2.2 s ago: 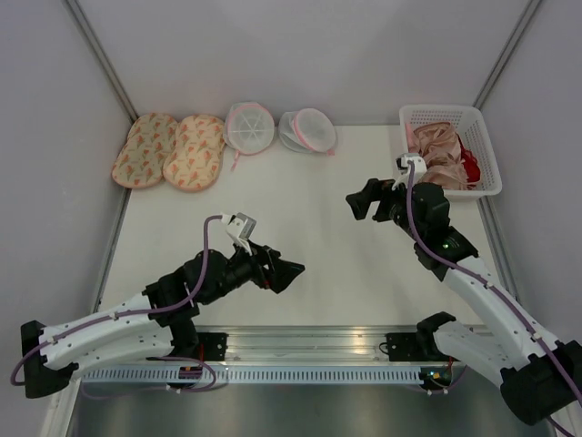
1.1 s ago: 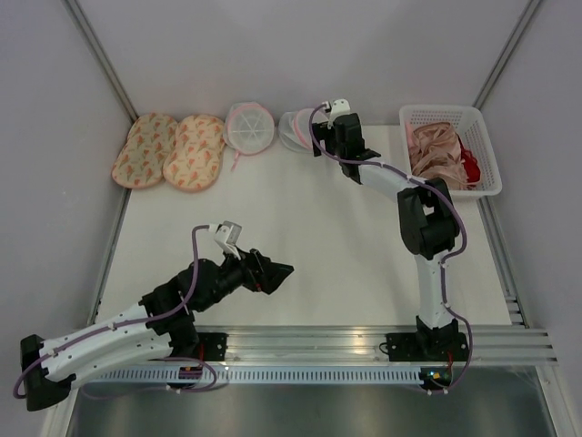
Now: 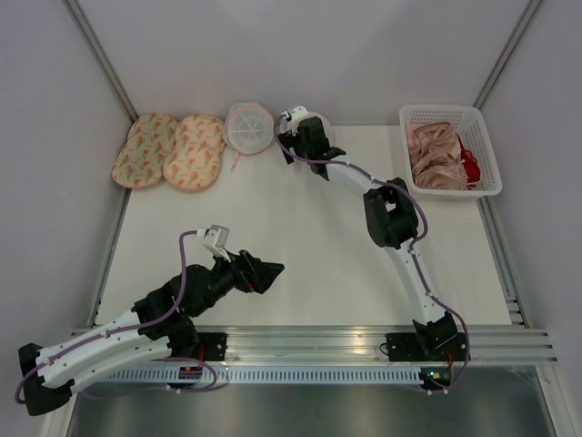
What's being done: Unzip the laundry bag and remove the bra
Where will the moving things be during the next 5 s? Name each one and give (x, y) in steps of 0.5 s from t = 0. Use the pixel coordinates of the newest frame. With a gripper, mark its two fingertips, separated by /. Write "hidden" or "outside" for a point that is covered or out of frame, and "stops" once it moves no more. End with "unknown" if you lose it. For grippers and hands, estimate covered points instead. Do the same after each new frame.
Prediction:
white mesh laundry bag with pink zipper: (306, 133) (311, 137) (310, 171) (290, 210) (271, 235) (261, 239) (265, 239) (277, 239) (292, 243) (306, 245) (305, 243)
robot's left gripper: (261, 259)/(282, 264) (261, 259)/(282, 264) (258, 258)/(280, 261) (272, 255)/(297, 261) (273, 259)/(302, 262) (268, 258)/(289, 258) (280, 255)/(280, 255) (274, 260)/(274, 260) (291, 254)/(291, 254) (299, 254)/(299, 254) (298, 256)/(298, 256)
robot's right gripper: (289, 150)/(311, 138) (314, 138)/(314, 138) (321, 163)/(321, 163) (289, 226)/(289, 226) (280, 232)/(280, 232) (274, 236)/(274, 236) (275, 235)/(295, 229) (321, 231)/(345, 227) (301, 288)/(309, 283) (298, 290)/(306, 286) (299, 282)/(308, 279)

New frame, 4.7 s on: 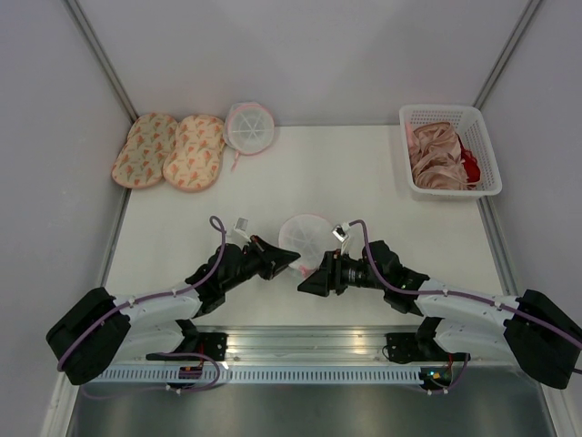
white mesh laundry bag with pink zipper: (306, 243) (304, 244) (301, 242) (299, 243) (298, 243) (298, 243) (293, 246) (284, 256) (282, 261) (302, 255) (296, 257)
robot's left gripper: (299, 254)/(299, 254) (297, 256)/(297, 256) (293, 254)/(293, 254) (292, 255)/(292, 255) (292, 255)/(292, 255) (293, 257)/(293, 257) (290, 262)/(290, 262) (277, 271)/(277, 271) (269, 270)/(269, 270) (291, 264)/(292, 264) (258, 237)/(284, 232)
robot's right gripper: (298, 288)/(307, 284) (297, 275)/(306, 273) (297, 285)/(309, 282) (291, 290)/(302, 287) (282, 287)/(293, 285) (282, 279)/(289, 278) (288, 281)/(288, 281) (284, 294)/(284, 294) (307, 300)/(307, 300) (335, 281)/(335, 281) (325, 280)/(325, 280)

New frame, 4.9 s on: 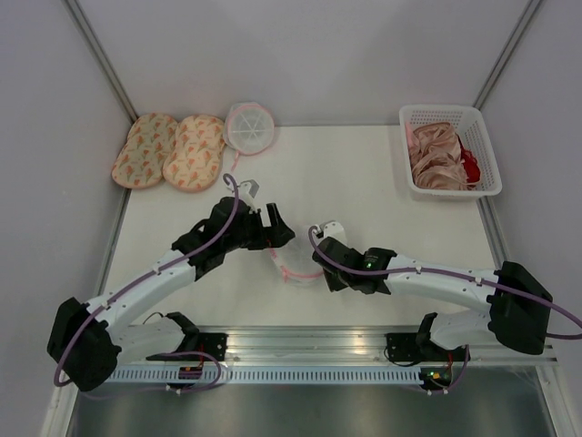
white mesh laundry bag with pink zipper: (298, 256) (288, 265) (282, 265) (282, 257) (292, 253) (302, 255) (302, 255) (301, 252) (305, 244) (307, 250) (312, 261)
robot's left gripper: (267, 235)/(293, 233) (256, 269)/(274, 257) (267, 292)/(281, 275) (262, 297)/(274, 277) (270, 271)/(280, 250) (280, 263)/(287, 247) (285, 253)/(285, 253) (286, 231)/(286, 231) (284, 221)/(294, 220) (255, 235)/(275, 226) (274, 245)/(288, 234)
robot's right gripper: (331, 278)/(331, 278) (284, 305)/(284, 305) (284, 303)/(284, 303) (289, 286)/(289, 286) (282, 289)/(282, 289) (284, 289)/(284, 289) (286, 288)/(286, 288) (304, 289)/(304, 289) (332, 266)/(332, 266) (305, 270)/(305, 270) (286, 277)/(286, 277)

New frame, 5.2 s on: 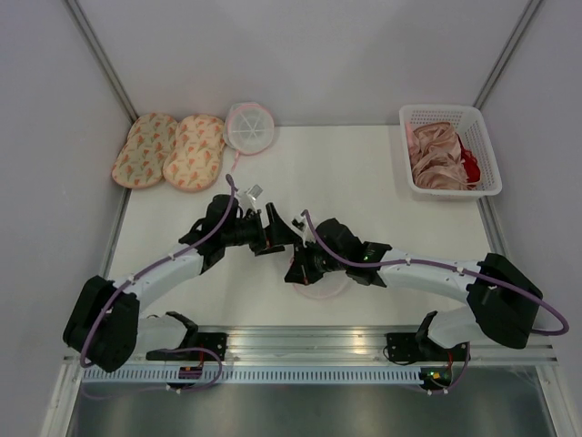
white mesh laundry bag with pink zipper: (316, 265) (316, 263) (308, 259) (304, 255) (302, 252) (301, 250) (304, 251) (303, 252) (305, 258) (314, 264) (319, 265)
robot's left gripper: (286, 248)/(301, 240) (309, 258)/(312, 258) (305, 254)/(305, 254) (285, 240)/(285, 240) (279, 236)/(279, 236) (278, 249)/(278, 249) (284, 248)/(284, 248) (284, 249)/(284, 249) (283, 247)/(283, 247) (281, 250)/(281, 250) (278, 259)/(278, 259)
robot's right gripper: (285, 279)/(285, 279) (293, 283)/(293, 283) (297, 289)/(297, 289) (307, 293)/(307, 293) (338, 282)/(339, 281) (333, 253)/(358, 247) (286, 257)/(308, 245) (304, 248)/(308, 246) (338, 242)/(343, 241) (334, 248)/(365, 244) (298, 257)/(313, 254)

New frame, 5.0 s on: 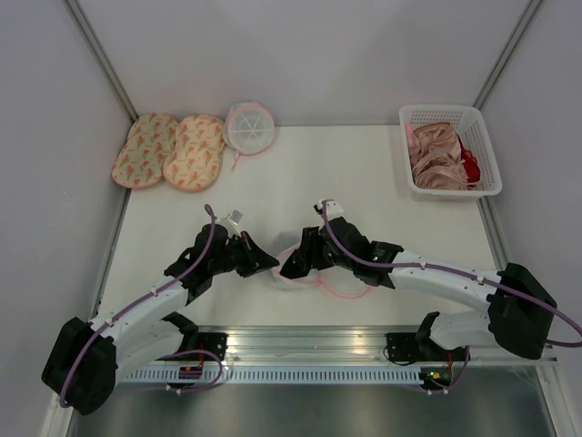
black bra: (296, 260) (296, 260) (296, 260) (296, 260) (295, 259) (309, 241) (374, 166) (450, 92) (485, 93) (494, 82) (480, 98)
robot's right gripper: (294, 257)/(309, 253) (307, 260)/(322, 257) (300, 261)/(310, 259) (301, 258)/(303, 257) (294, 252)/(294, 252) (313, 224)/(313, 224) (386, 131)/(386, 131) (491, 36)/(491, 36) (549, 1)/(549, 1) outside (543, 17)/(543, 17)

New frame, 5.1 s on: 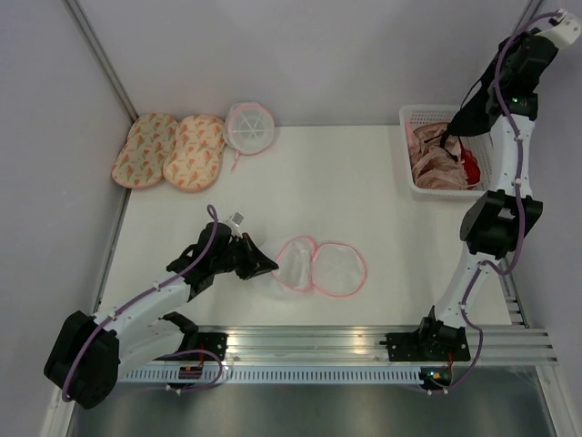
white mesh laundry bag with pink zipper: (315, 268) (315, 268) (315, 268) (315, 268) (315, 268) (313, 268) (311, 269) (306, 267) (299, 265) (287, 266) (286, 268)
black bra: (476, 103) (445, 123) (428, 138) stops
robot's right gripper: (514, 44)/(514, 44) (443, 97)/(443, 97) (434, 131)/(458, 146) (396, 123)/(429, 136) (340, 243)/(372, 244) (347, 275)/(379, 279) (351, 285)/(376, 288) (356, 282)/(356, 282) (335, 259)/(335, 259) (300, 256)/(300, 256) (272, 274)/(272, 274)

